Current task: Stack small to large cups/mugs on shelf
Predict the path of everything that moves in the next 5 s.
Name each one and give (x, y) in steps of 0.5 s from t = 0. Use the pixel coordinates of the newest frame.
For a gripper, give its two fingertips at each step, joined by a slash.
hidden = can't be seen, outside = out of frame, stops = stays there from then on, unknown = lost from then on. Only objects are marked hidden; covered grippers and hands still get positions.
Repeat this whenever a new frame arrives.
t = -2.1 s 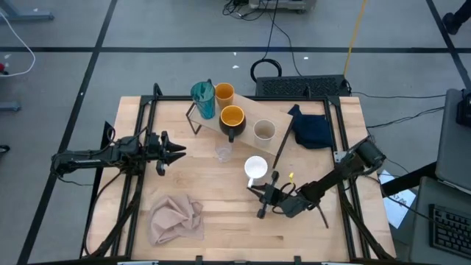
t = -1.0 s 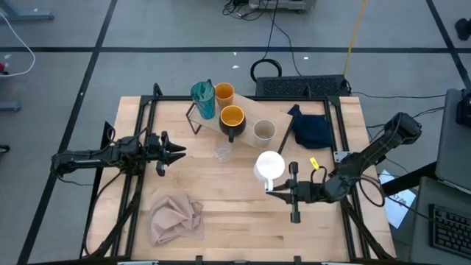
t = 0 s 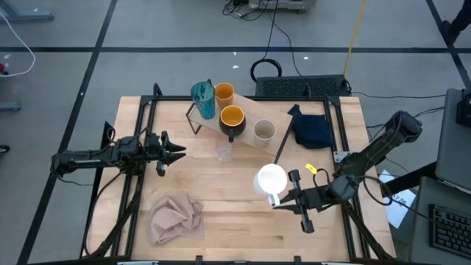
white mug: (270, 181) (280, 168) (303, 158) (311, 142) (318, 127) (321, 118) (306, 136) (294, 121) (282, 107) (268, 95) (266, 91)
robot's right gripper: (274, 207)/(274, 207) (281, 193)/(281, 193) (305, 181)/(305, 181) (314, 165)/(314, 165) (315, 148)/(315, 148) (319, 136)/(319, 136) (310, 158)/(310, 158) (295, 151)/(295, 150) (286, 123)/(286, 123) (273, 109)/(273, 109) (270, 104)/(270, 104)

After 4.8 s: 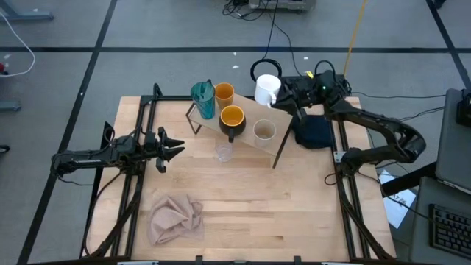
white mug: (267, 91) (263, 92) (260, 94) (258, 96) (258, 99) (257, 101) (255, 103) stops
robot's right gripper: (272, 103)/(272, 103) (267, 105)/(267, 105) (265, 107)/(265, 107) (263, 110)/(263, 110) (263, 112)/(263, 112) (263, 115)/(263, 114) (261, 119)/(261, 119) (260, 118)/(259, 117) (261, 119)/(259, 116) (264, 115)/(261, 109) (265, 116)/(262, 110)

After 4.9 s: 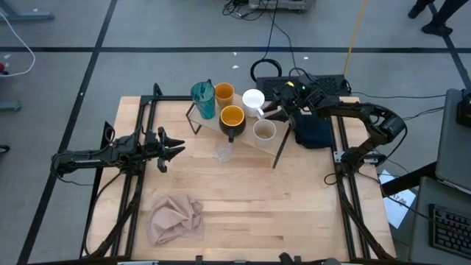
robot's left gripper: (185, 142)/(185, 148) (185, 143)/(185, 148) (185, 143)/(185, 149) (185, 145)/(185, 151) (185, 146)/(185, 151) (186, 146)/(186, 151) (193, 155)/(193, 160) (201, 157)/(202, 163) (209, 160)/(210, 166) (214, 160)/(216, 170) (215, 158)/(217, 166)
robot's right gripper: (265, 116)/(262, 110) (269, 110)/(266, 104) (291, 115)/(289, 108) (300, 120)/(300, 112) (298, 131)/(299, 124) (288, 143)/(288, 135) (291, 147)/(289, 138) stops

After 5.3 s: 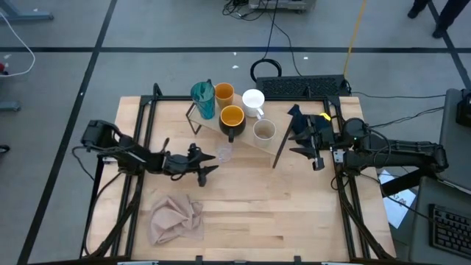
clear plastic cup: (224, 151) (224, 151) (224, 150) (224, 150) (223, 152) (222, 153) (222, 158) (225, 168) (228, 175) (235, 175) (234, 174)
robot's left gripper: (216, 158)/(219, 166) (221, 158)/(224, 166) (221, 157)/(224, 165) (221, 157)/(224, 165) (221, 159)/(224, 164) (222, 161)/(223, 162) (223, 166)/(223, 166) (225, 181)/(225, 181) (226, 184)/(226, 185) (232, 185)/(232, 185) (230, 184)/(230, 184)
robot's right gripper: (291, 147)/(289, 139) (290, 148)/(289, 139) (290, 148)/(289, 139) (290, 148)/(289, 139) (290, 148)/(289, 139) (290, 148)/(289, 139) (290, 148)/(289, 139) (291, 149)/(289, 140) (291, 153)/(289, 143) (284, 164)/(279, 148) (272, 176)/(266, 161)

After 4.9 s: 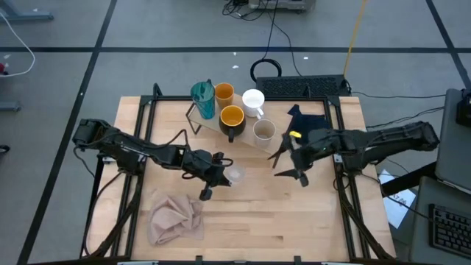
robot's left gripper: (231, 185)/(231, 185) (227, 178)/(227, 179) (228, 176)/(227, 177) (230, 179)/(230, 179) (229, 180)/(229, 180) (229, 180)/(229, 180) (229, 179)/(229, 180) (229, 179)/(229, 179) (229, 178)/(229, 178) stops
robot's right gripper: (275, 174)/(269, 159) (266, 178)/(261, 163) (260, 179)/(255, 165) (252, 182)/(246, 168) (244, 181)/(238, 168) (241, 181)/(235, 168) (241, 180)/(236, 169) (240, 178)/(237, 172) (239, 175)/(239, 175) stops

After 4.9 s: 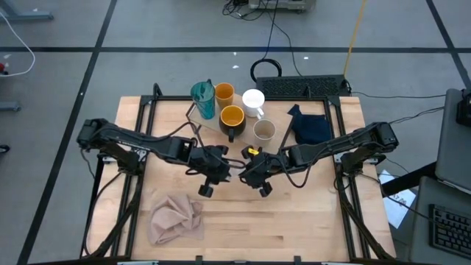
clear plastic cup: (235, 168) (241, 161) (256, 136) (271, 111) (282, 96) (284, 96) (282, 102) (283, 109) (281, 114) stops
robot's left gripper: (231, 177)/(229, 181) (218, 161)/(217, 170) (191, 154)/(191, 163) stops
robot's right gripper: (239, 175)/(239, 175) (243, 169)/(243, 169) (249, 159)/(249, 159) (264, 138)/(264, 138) (281, 102)/(281, 102) (283, 98)/(283, 98) (280, 107)/(280, 107) (281, 113)/(281, 113) (279, 119)/(279, 119) stops

